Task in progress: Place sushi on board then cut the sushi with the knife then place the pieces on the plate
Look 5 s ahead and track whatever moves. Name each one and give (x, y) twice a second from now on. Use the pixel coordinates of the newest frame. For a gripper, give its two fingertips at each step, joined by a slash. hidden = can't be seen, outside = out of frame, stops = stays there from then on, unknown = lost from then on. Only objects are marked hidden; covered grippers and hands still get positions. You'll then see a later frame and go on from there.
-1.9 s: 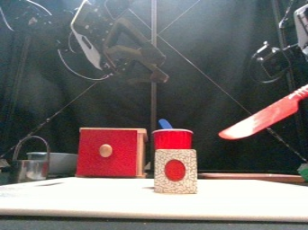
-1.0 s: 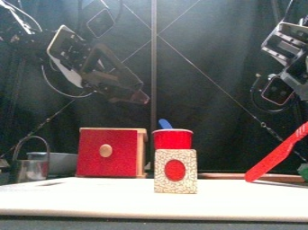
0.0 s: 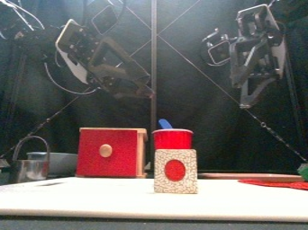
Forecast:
sushi piece with green dot: hidden hidden hidden hidden (223, 149) (221, 166) (218, 169) stops
robot's left gripper: (139, 98)/(129, 88) (129, 102)/(126, 94) (102, 103)/(100, 95) (101, 105)/(99, 97) (109, 102)/(100, 96) (107, 99)/(94, 93) (105, 100)/(91, 93) (111, 96)/(102, 86) (111, 97)/(103, 87) (111, 98)/(104, 87) (109, 102)/(101, 92)
robot's right gripper: (229, 87)/(240, 112) (185, 117)/(178, 133) (163, 143)/(159, 152) (166, 155)/(164, 160) (212, 143)/(220, 149) (207, 161)/(219, 164) (198, 129)/(213, 138) (182, 120)/(175, 131) (168, 152)/(164, 158) (191, 142)/(191, 148) (239, 154)/(252, 158)

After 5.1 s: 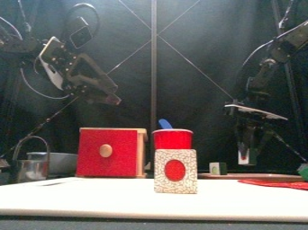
sushi piece with red dot: (247, 157) (239, 165) (238, 168) stops
sushi piece with green dot: hidden hidden hidden hidden hidden hidden (256, 142) (260, 159) (261, 168) stops
robot's left gripper: (108, 102)/(100, 92) (98, 110)/(85, 101) (88, 104)/(76, 93) (88, 109)/(79, 99) (88, 112)/(80, 101) (88, 114)/(80, 104) (87, 119)/(79, 110) (89, 123)/(81, 115) (85, 126)/(77, 119) (90, 122)/(83, 114) (91, 122)/(84, 114)
robot's right gripper: (235, 157)/(247, 161) (226, 166)/(239, 169) (224, 143)/(242, 150) (185, 114)/(183, 127) (169, 135)/(168, 145) (170, 151)/(171, 157) (243, 141)/(251, 146) (253, 160)/(270, 166) (240, 162)/(263, 170) (220, 92)/(227, 117) (163, 122)/(165, 143)

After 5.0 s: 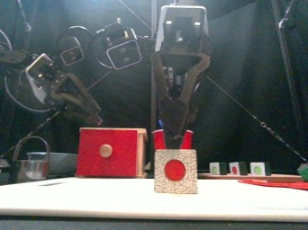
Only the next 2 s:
sushi piece with red dot: (176, 171) (185, 170) (284, 154) (282, 163) (281, 170)
robot's right gripper: (163, 122)/(165, 143) (181, 146)/(180, 154) (273, 150)/(280, 151) (268, 164)/(280, 166) (258, 154)/(278, 157)

